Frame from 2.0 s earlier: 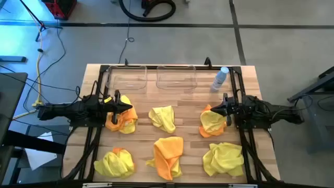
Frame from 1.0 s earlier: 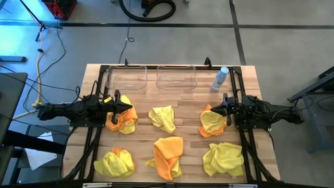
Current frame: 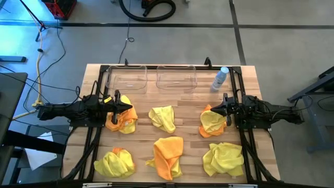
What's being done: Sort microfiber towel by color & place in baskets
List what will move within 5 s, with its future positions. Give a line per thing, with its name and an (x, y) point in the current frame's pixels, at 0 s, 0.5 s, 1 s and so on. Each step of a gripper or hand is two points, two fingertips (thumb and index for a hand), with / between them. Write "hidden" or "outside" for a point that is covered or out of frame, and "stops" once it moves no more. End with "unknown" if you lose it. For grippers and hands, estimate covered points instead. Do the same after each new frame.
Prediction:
pale yellow towel: (163, 118) (163, 118) (163, 118) (163, 118) (163, 118) (163, 119) (154, 104) (144, 86) (134, 74) (131, 77) (131, 81)
robot's left gripper: (132, 107)/(132, 107) (132, 107)/(132, 107) (132, 106)/(132, 106) (142, 100)/(142, 100) (160, 99)/(161, 106) (160, 114)/(162, 120) (160, 119)/(160, 119) (146, 93)/(146, 93) (123, 72)/(123, 72) (127, 78)/(128, 78) (127, 77)/(131, 80)

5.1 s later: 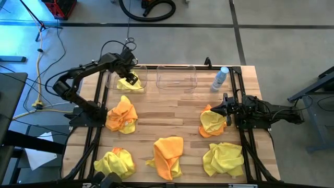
pale yellow towel: (213, 121) (213, 121) (213, 121) (213, 121) (213, 121) (213, 121) (213, 121) (208, 119) (195, 113) (182, 108) (172, 108)
robot's left gripper: (127, 76)/(131, 79) (130, 75)/(135, 78) (146, 94)/(149, 99) (151, 107)/(154, 112) (146, 102)/(147, 108) (133, 102)/(133, 107) (131, 101)/(132, 106) (134, 100)/(135, 105) (144, 98)/(147, 102) (166, 95)/(167, 102) (174, 95)/(175, 103)
robot's right gripper: (211, 110)/(211, 110) (211, 110)/(211, 110) (211, 109)/(211, 109) (215, 96)/(215, 96) (214, 96)/(214, 96) (209, 112)/(216, 110) (210, 116)/(219, 111) (216, 115)/(216, 114) (207, 97)/(208, 96) (184, 99)/(184, 99) (170, 98)/(170, 97)

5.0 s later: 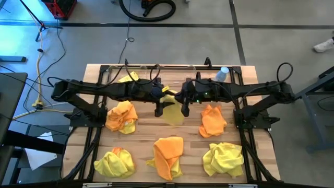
pale yellow towel: (172, 108) (159, 94) (135, 80) (126, 76) (129, 77) (130, 79) stops
orange towel: (212, 122) (212, 122) (212, 122) (212, 122) (212, 122) (212, 122) (212, 122) (212, 122) (212, 123) (210, 121) (195, 107)
passer-by's hand: outside outside outside outside outside outside outside outside outside (191, 15)/(188, 18) (211, 19)/(207, 22)
robot's left gripper: (174, 95)/(175, 103) (167, 92)/(167, 93) (136, 66)/(136, 66) (131, 69)/(131, 70) (127, 70)/(131, 74) (126, 73)/(131, 75) (128, 80)/(133, 81) (125, 71)/(130, 73) (127, 73)/(131, 75) (131, 78)/(134, 82) (126, 77)/(129, 82)
robot's right gripper: (170, 98)/(170, 97) (173, 92)/(174, 91) (182, 92)/(185, 90) (183, 91)/(186, 89) (183, 90)/(186, 89) (183, 90)/(186, 89) (183, 90)/(186, 89) (195, 96)/(199, 95) (209, 120)/(213, 119) (212, 126)/(215, 126) (200, 112)/(200, 112)

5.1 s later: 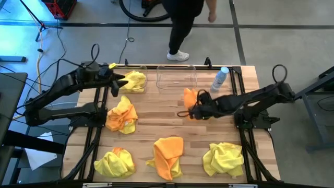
orange towel: (193, 104) (182, 76) (182, 84) (180, 81) stops
passer-by's hand: (215, 19)/(211, 22) (233, 3)/(231, 5) outside outside outside outside outside outside outside outside outside
robot's left gripper: (125, 77)/(128, 81) (125, 77)/(127, 83) (124, 78)/(127, 84) (124, 78)/(127, 84) (124, 79)/(127, 84) (124, 79)/(127, 84) (132, 89)/(135, 93) (134, 93)/(138, 97) (119, 102)/(124, 106) (118, 113)/(123, 116) (123, 114)/(123, 114)
robot's right gripper: (196, 106)/(196, 106) (186, 80)/(186, 80) (183, 81)/(183, 81) (180, 82)/(182, 81) (181, 78)/(186, 75) (189, 89)/(193, 86) (201, 107)/(205, 106) (201, 120)/(204, 117) (201, 124)/(204, 121) stops

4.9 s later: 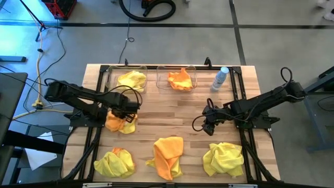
light orange towel: (120, 118) (140, 99) (165, 76) (170, 77) (170, 80) stops
robot's left gripper: (121, 115)/(121, 115) (134, 100)/(134, 100) (163, 69)/(163, 69) (170, 71)/(170, 71) (168, 80)/(168, 81) (164, 73)/(165, 77) (172, 76)/(174, 80) (170, 77)/(173, 81) (169, 77)/(172, 81) (168, 102)/(170, 107) (140, 118)/(144, 120)
robot's right gripper: (202, 126)/(204, 123) (202, 126)/(204, 122) (202, 124)/(204, 121) (201, 121)/(203, 118) (200, 118)/(203, 117) (200, 117)/(203, 116) (200, 115)/(203, 114) (200, 116)/(203, 115) (200, 119)/(203, 116) stops

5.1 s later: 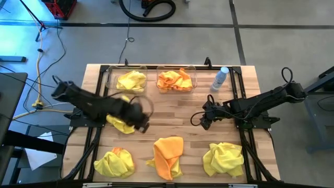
large yellow towel: (115, 164) (115, 164) (115, 164) (117, 163) (126, 141) (134, 101) (125, 75) (125, 78) (126, 80) stops
robot's left gripper: (135, 124)/(139, 126) (110, 151)/(115, 153) (104, 157)/(107, 161) (105, 159)/(105, 159) (121, 136)/(121, 136) (131, 86)/(131, 86) (111, 57)/(111, 57) (116, 69)/(116, 69) (123, 75)/(123, 75) stops
robot's right gripper: (200, 119)/(203, 116) (197, 118)/(200, 116) (196, 117)/(199, 116) (196, 118)/(199, 116) (197, 118)/(199, 115) (197, 118)/(199, 115) (196, 113)/(199, 111) stops

